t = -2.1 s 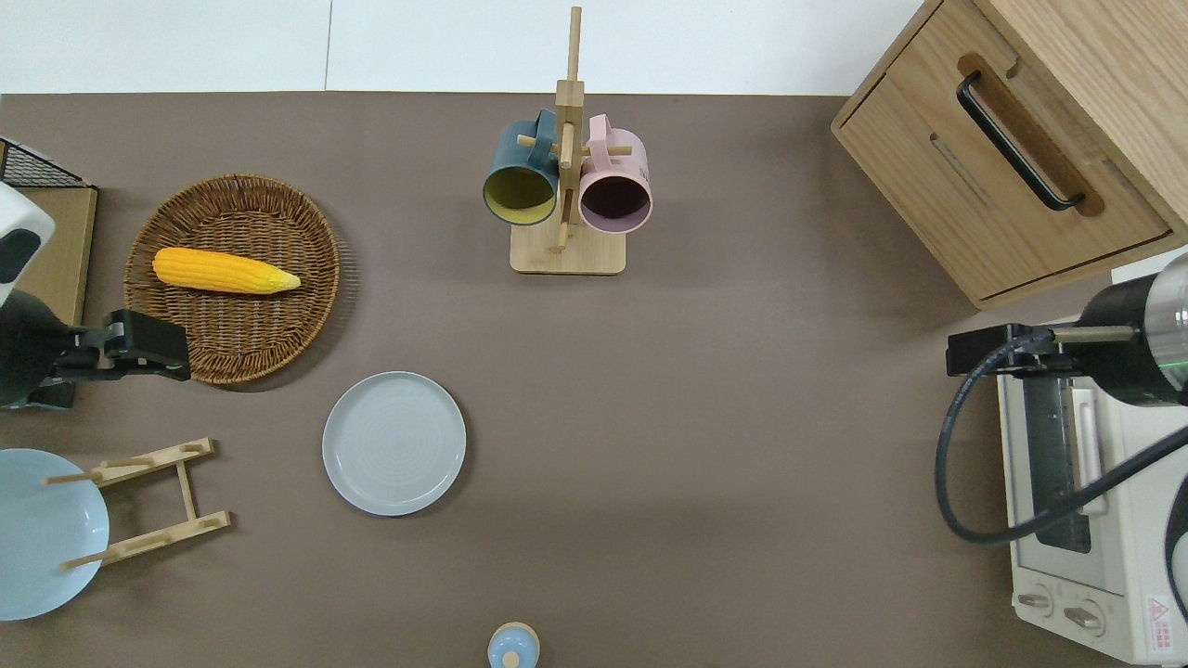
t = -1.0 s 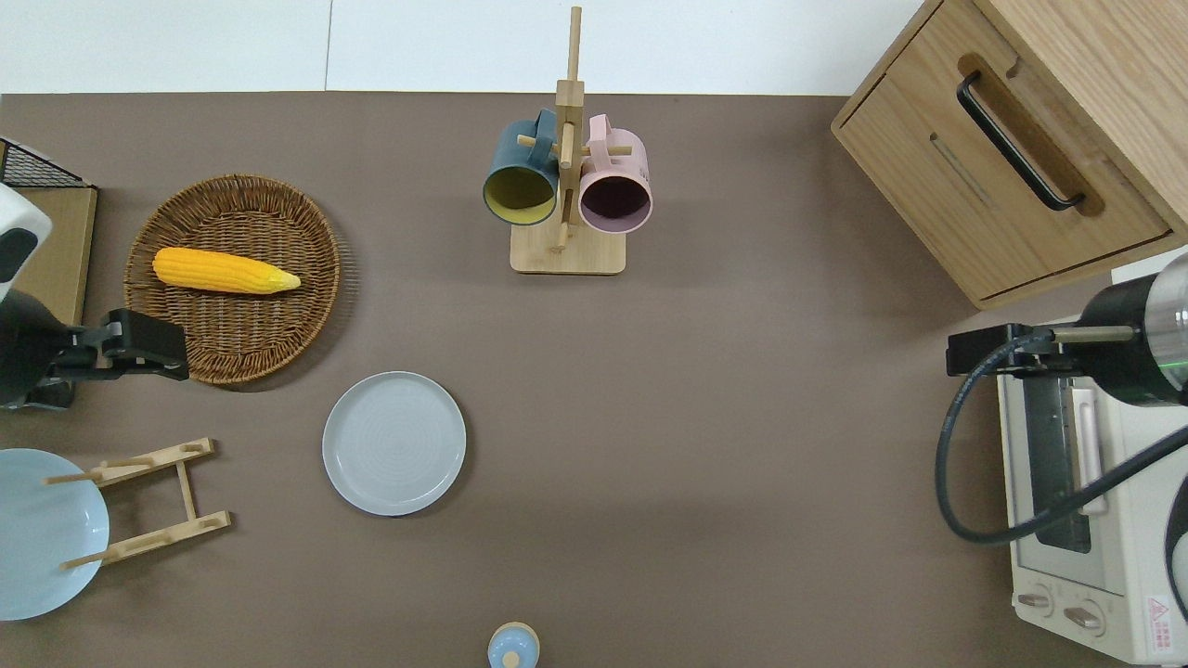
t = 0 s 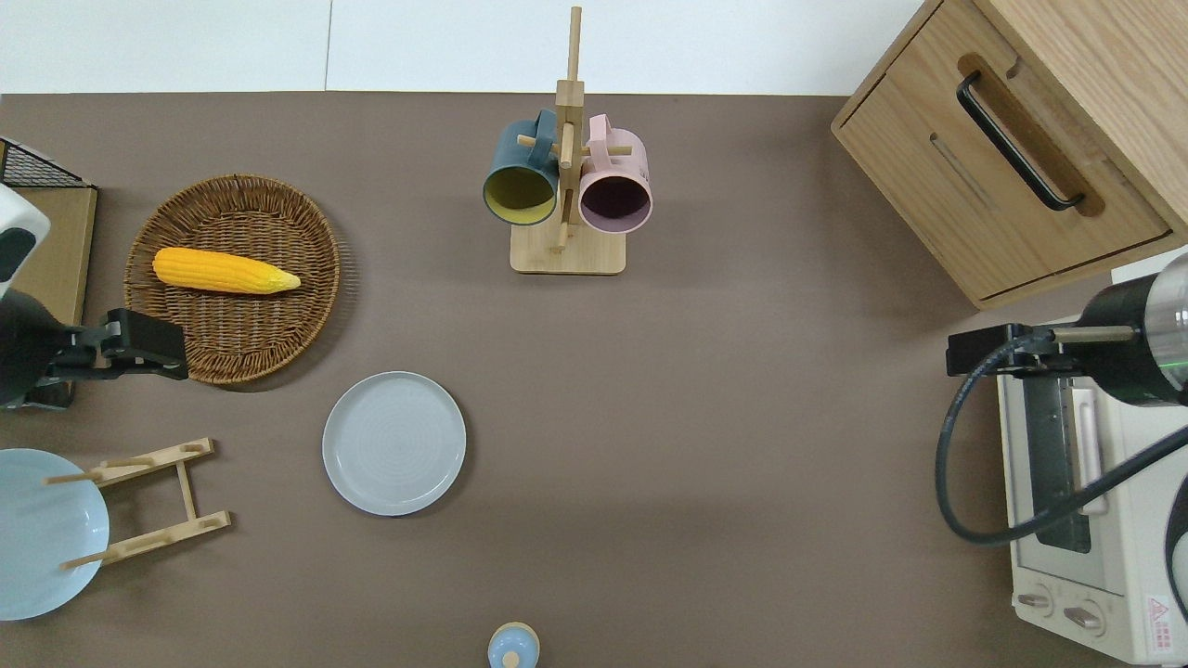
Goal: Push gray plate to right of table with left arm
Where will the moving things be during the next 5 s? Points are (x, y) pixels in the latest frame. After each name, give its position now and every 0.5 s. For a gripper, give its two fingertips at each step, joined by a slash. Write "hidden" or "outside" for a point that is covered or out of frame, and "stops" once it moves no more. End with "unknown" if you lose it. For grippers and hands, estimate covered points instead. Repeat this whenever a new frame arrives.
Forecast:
gray plate: (393, 443) (393, 443) (393, 443) (393, 443) (393, 443) (393, 443) (393, 443) (395, 447) (399, 455) (399, 455) (422, 458)
robot's left gripper: (180, 369)/(70, 397) (194, 366)/(85, 392) (241, 372)/(153, 399) (274, 412)/(194, 441) (300, 439)/(226, 463) (336, 465)/(273, 486) (361, 470)/(303, 485) (346, 474)/(330, 478) (339, 472)/(336, 473) (339, 472)/(337, 473) (359, 474)/(357, 475)

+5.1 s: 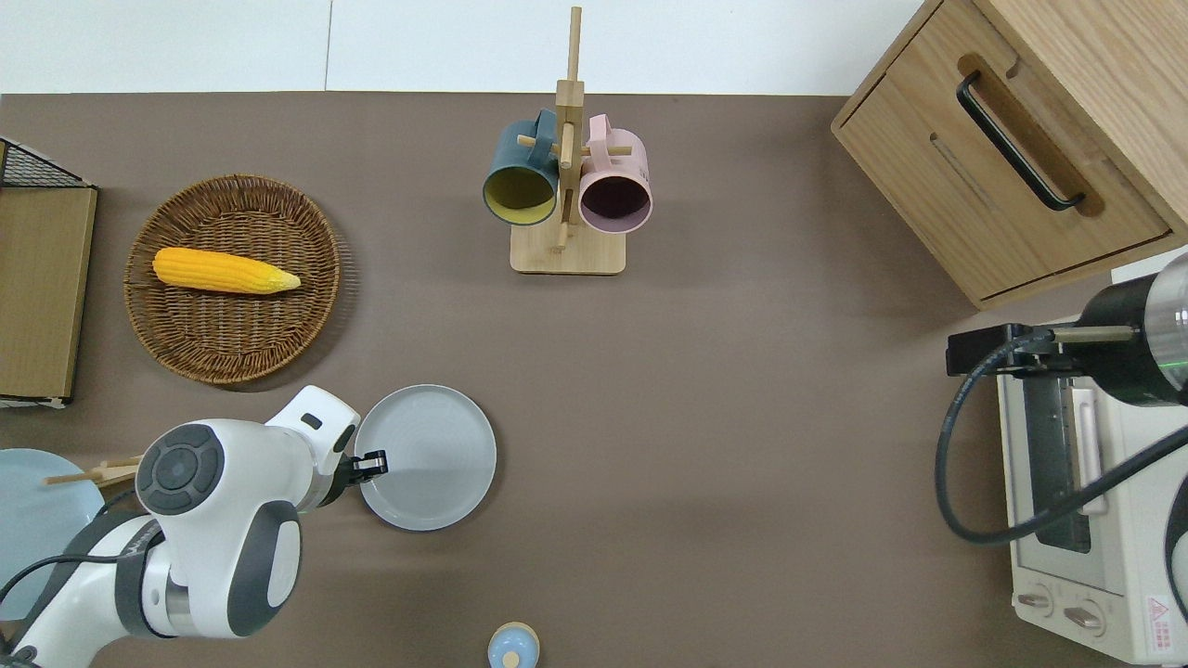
gray plate: (425, 458) (446, 462) (468, 466) (532, 468) (596, 471) (658, 473) (703, 472) (719, 471) stops
robot's left gripper: (364, 475)/(362, 475) (392, 479)/(389, 479) (434, 483)/(432, 483) (486, 476)/(484, 476) (546, 467)/(544, 467) (593, 465)/(591, 464) (639, 466)/(637, 466) (658, 468)/(656, 468) (671, 470)/(651, 470) (690, 470)/(626, 471) (685, 469)/(618, 471)

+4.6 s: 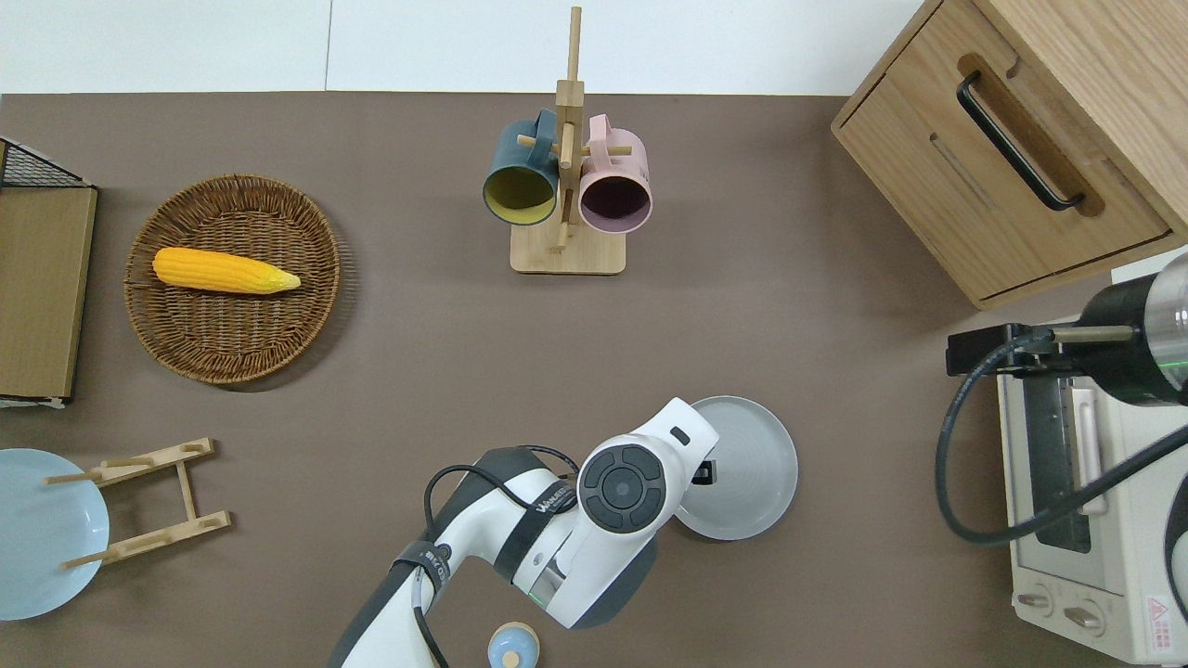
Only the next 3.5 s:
robot's left gripper: (689, 470)/(624, 472) (681, 468)/(614, 471) (630, 454)/(559, 458) (550, 445)/(473, 453) (453, 419)/(369, 432) (320, 395)/(225, 418) (241, 368)/(141, 400) (195, 361)/(94, 390)

